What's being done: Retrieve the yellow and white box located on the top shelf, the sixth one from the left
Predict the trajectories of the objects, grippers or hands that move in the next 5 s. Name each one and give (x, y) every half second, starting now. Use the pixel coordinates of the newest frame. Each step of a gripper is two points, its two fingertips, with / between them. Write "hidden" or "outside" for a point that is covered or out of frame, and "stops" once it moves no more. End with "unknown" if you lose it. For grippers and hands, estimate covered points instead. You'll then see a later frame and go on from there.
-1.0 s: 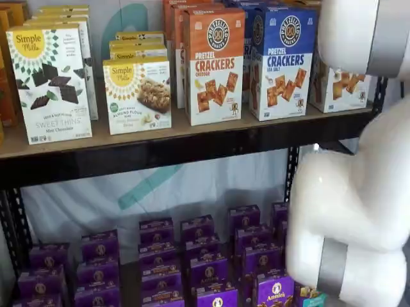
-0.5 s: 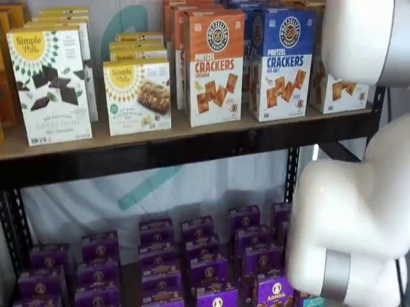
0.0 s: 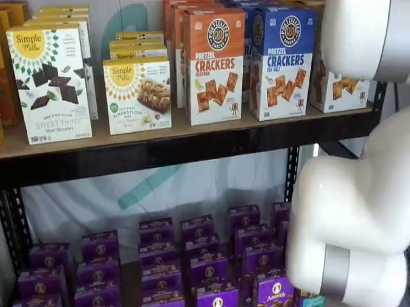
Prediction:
robot gripper: (338, 49)/(400, 46) (333, 44)/(393, 41) (329, 42)/(389, 39) (329, 38)/(388, 35) (329, 34)/(387, 31) (329, 32)/(386, 29) (329, 31)/(386, 29) (329, 31)/(386, 29) (329, 31)/(386, 29) (330, 31)/(383, 29) (331, 31)/(381, 29)

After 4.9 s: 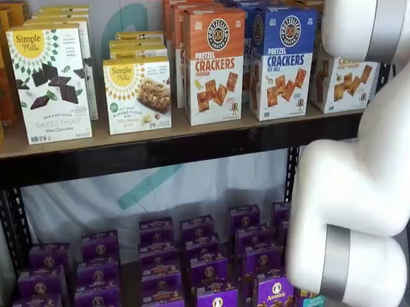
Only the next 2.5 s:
yellow and white pretzel cracker box: (346, 59) (345, 58) (350, 58) (359, 64) (356, 74) (346, 87)
robot gripper: (331, 31)/(381, 29) (331, 31)/(379, 29) (334, 33)/(383, 30) (342, 38)/(393, 35) (339, 46)/(393, 44) (330, 57)/(386, 54)

